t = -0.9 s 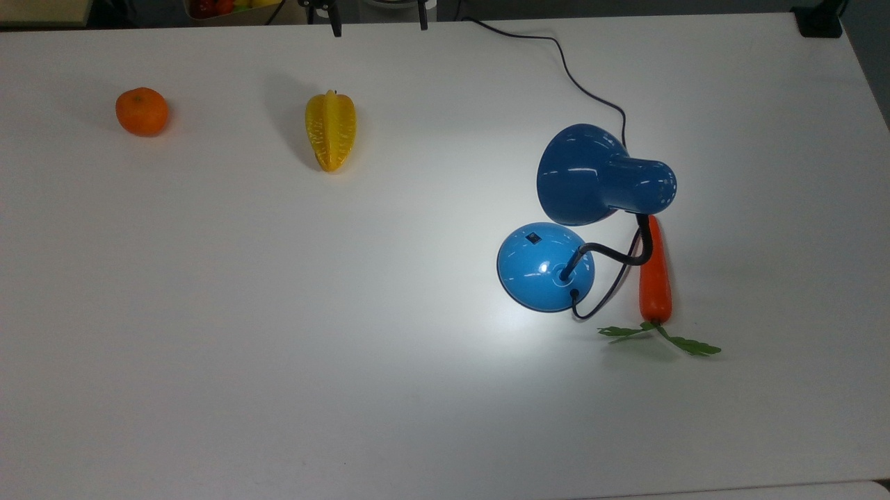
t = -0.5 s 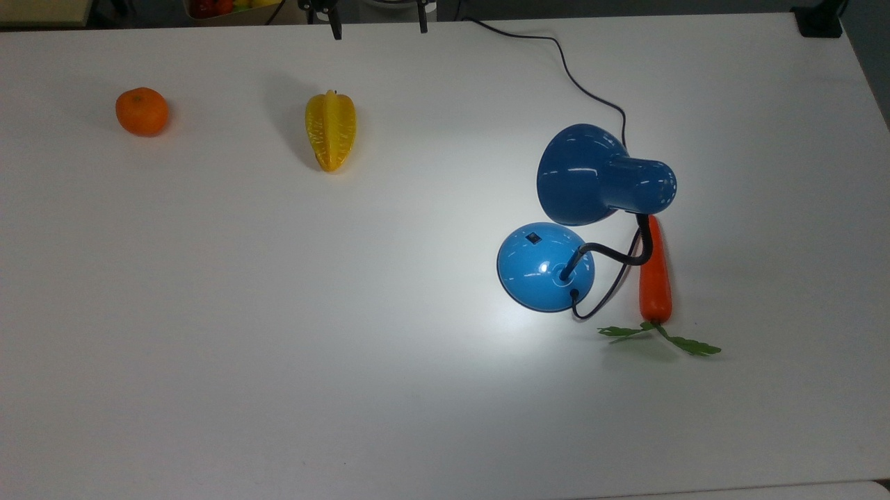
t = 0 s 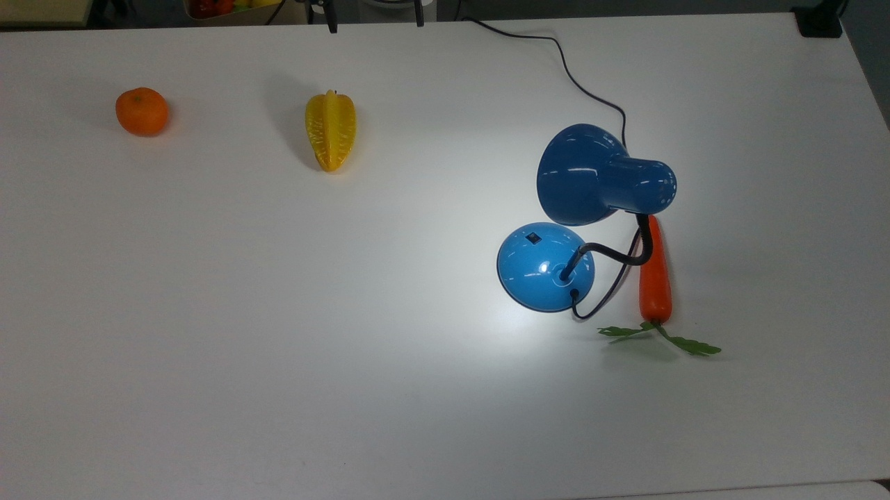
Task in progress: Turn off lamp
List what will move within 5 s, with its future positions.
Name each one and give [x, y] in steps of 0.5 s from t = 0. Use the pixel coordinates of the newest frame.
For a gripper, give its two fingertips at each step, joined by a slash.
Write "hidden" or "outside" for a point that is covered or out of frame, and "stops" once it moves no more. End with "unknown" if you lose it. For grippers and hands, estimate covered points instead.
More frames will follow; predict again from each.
gripper: [341, 28]/[416, 24] [340, 28]/[415, 24] [351, 30]/[396, 28] [384, 35]/[385, 35] [415, 46]/[416, 46] [425, 74]/[425, 74] [463, 145]/[463, 145] [493, 188]/[493, 188] [519, 211]/[520, 210] [536, 229]/[537, 229] [539, 236]/[540, 236]

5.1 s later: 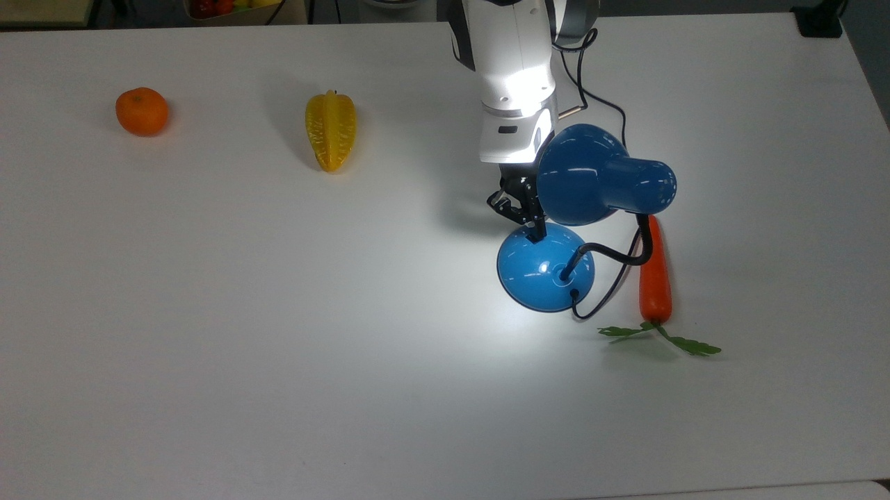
gripper: [539, 237]/[540, 237] [538, 238]/[539, 238] [538, 238]/[538, 238] [538, 238]/[538, 238] [537, 238]/[537, 238] [528, 235]/[528, 235] [506, 216]/[506, 216] [458, 143]/[477, 136] [380, 41]/[446, 25] outside [340, 22]/[417, 15]

